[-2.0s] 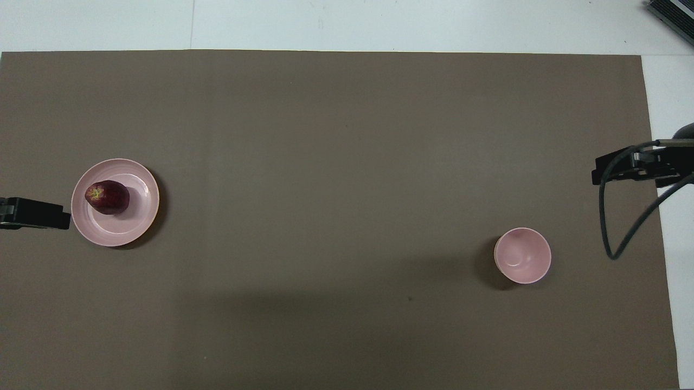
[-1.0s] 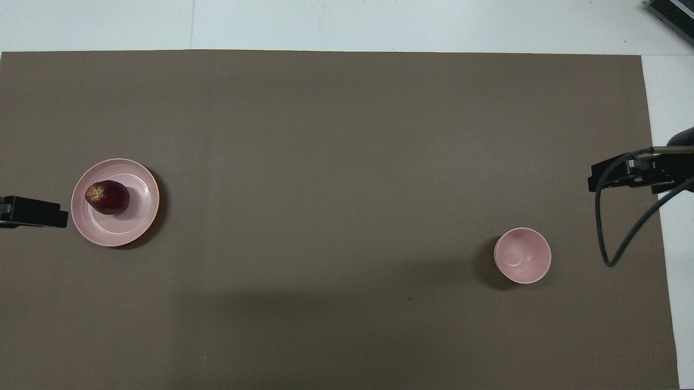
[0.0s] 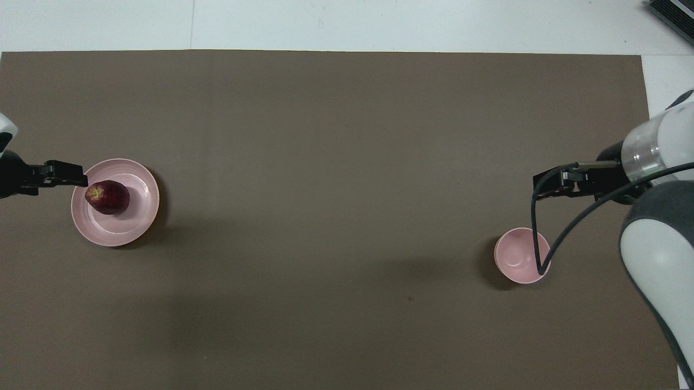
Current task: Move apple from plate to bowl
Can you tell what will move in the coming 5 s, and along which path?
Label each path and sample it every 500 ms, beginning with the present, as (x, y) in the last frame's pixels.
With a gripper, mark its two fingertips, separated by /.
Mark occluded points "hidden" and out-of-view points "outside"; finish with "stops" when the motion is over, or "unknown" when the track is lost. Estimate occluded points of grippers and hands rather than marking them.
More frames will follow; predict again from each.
dark red apple: (107, 197) (107, 197) (107, 197) (113, 197) (99, 177) (111, 172) (169, 179) (196, 187) (235, 216) (242, 217) (246, 218)
robot's left gripper: (89, 187)/(44, 195) (118, 185)/(80, 194) (125, 195)/(87, 204) (126, 196)/(100, 202) (106, 176)/(77, 178) (156, 170)/(132, 176) (200, 184)/(181, 191) (230, 198)/(211, 204) (247, 222)/(227, 225) (256, 219)/(235, 222) (259, 218)/(237, 221)
robot's right gripper: (585, 193)/(529, 191) (529, 192)/(480, 184) (465, 203)/(425, 179) (414, 216)/(385, 177) (370, 221)/(353, 173) (313, 225)/(310, 173) (287, 238)/(283, 185) (271, 241)/(267, 187) (260, 242)/(257, 188) (259, 244)/(253, 190) (255, 242)/(250, 196)

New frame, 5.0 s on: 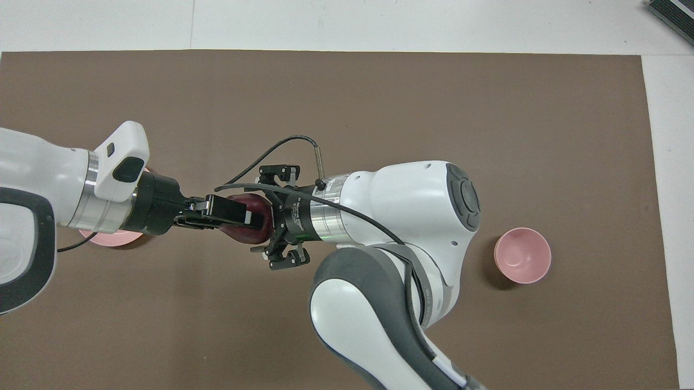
dark red apple: (246, 218) (249, 216) (267, 206) (318, 195) (380, 189) (468, 193) (537, 218) (538, 240) (526, 255) stops
robot's left gripper: (259, 218)/(237, 221) (264, 217)/(242, 223) (243, 208)/(200, 219) (147, 208)/(86, 217) (95, 215)/(29, 219) (80, 214)/(14, 221) (88, 215)/(22, 220) (88, 214)/(23, 219) (92, 208)/(27, 213) stops
robot's right gripper: (255, 241)/(250, 196) (259, 241)/(254, 197) (289, 225)/(281, 181) (360, 210)/(342, 168) (439, 198)/(409, 166) (519, 198)/(481, 178) (563, 221)/(524, 211) (545, 244)/(511, 235) (542, 255)/(510, 247) (573, 236)/(528, 231) (614, 201)/(561, 198)

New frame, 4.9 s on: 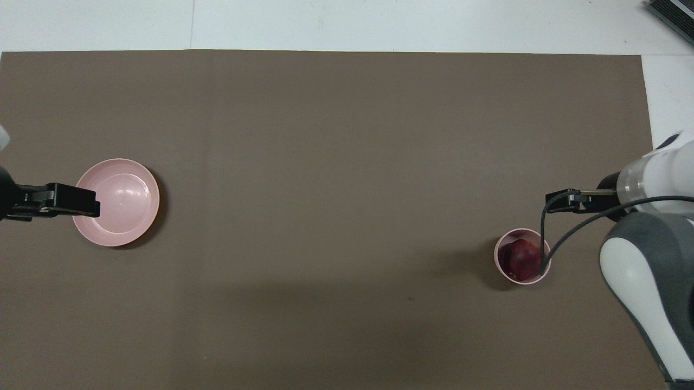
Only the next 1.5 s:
robot's right gripper: (603, 207)/(552, 205) (657, 196)/(596, 193) (654, 189)/(593, 186) (650, 189)/(590, 186)

